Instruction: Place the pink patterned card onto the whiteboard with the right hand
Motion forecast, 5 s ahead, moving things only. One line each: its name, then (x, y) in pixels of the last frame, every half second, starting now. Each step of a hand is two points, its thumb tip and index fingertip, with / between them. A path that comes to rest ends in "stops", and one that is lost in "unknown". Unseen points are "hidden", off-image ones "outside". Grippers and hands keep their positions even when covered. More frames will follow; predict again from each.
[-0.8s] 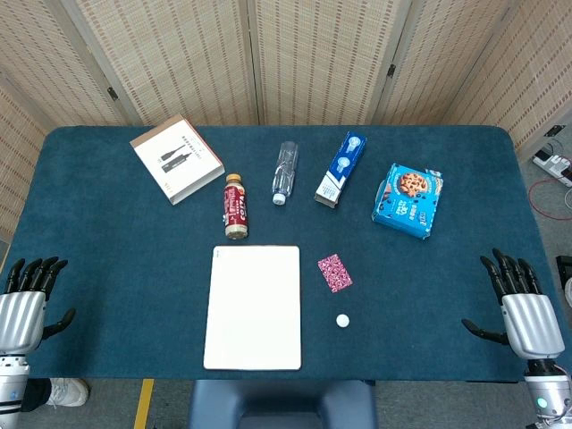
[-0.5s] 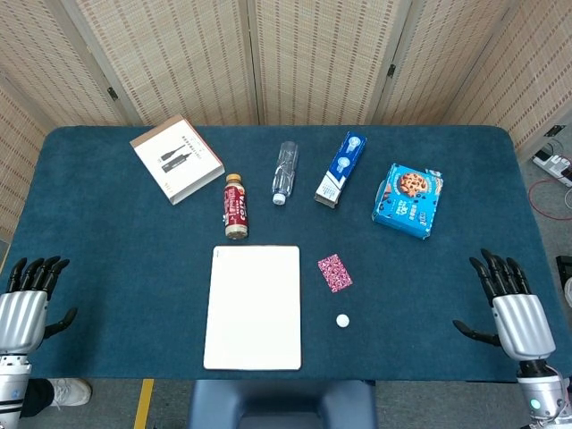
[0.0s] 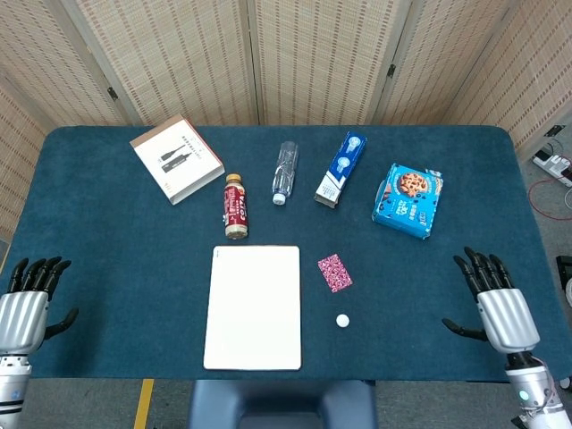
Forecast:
pink patterned card: (335, 273) (335, 273) (335, 273) (335, 273) (335, 273) (334, 272) (333, 271) (317, 272) (292, 276) (271, 282) (271, 282)
left robot hand: (78, 308)/(71, 261) (74, 313)/(69, 269) (72, 317)/(67, 273) (69, 319)/(64, 277) (67, 321)/(62, 278) (66, 321)/(60, 279) (64, 323)/(59, 280) (63, 323)/(57, 280) (60, 324)/(54, 281) (58, 325)/(50, 282) (64, 324)/(58, 280)
right robot hand: (442, 319)/(453, 256) (389, 305)/(381, 248) (354, 297)/(337, 246) (344, 295)/(325, 247) (343, 292)/(321, 248) (341, 289)/(318, 250) (339, 286)/(320, 254) (325, 287)/(303, 255) (302, 291)/(277, 259) (290, 295)/(260, 261) (325, 309)/(299, 276)

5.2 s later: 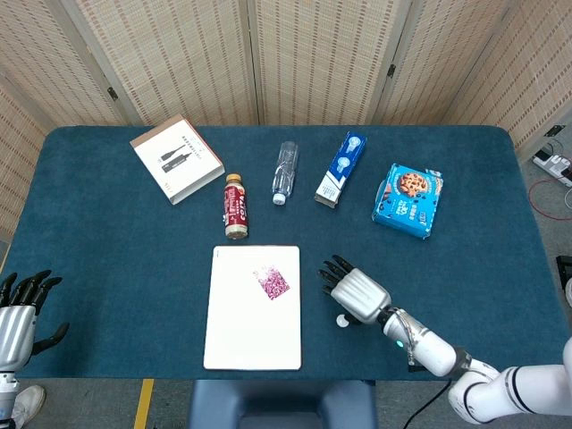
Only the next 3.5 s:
white round magnet: (342, 321) (342, 321) (341, 319) (341, 318) (339, 316) hidden (261, 275) (271, 283)
left robot hand: (68, 324)/(63, 279) (65, 324)/(60, 281) (64, 325)/(58, 281) (63, 326)/(57, 282) (62, 326)/(56, 282) (59, 326)/(53, 282) stops
right robot hand: (344, 317)/(323, 288) (348, 325)/(330, 304) (344, 323)/(328, 304) (343, 323)/(327, 304) (328, 313)/(311, 294) (294, 295)/(275, 276) (274, 288)/(253, 268) (278, 289)/(250, 263)

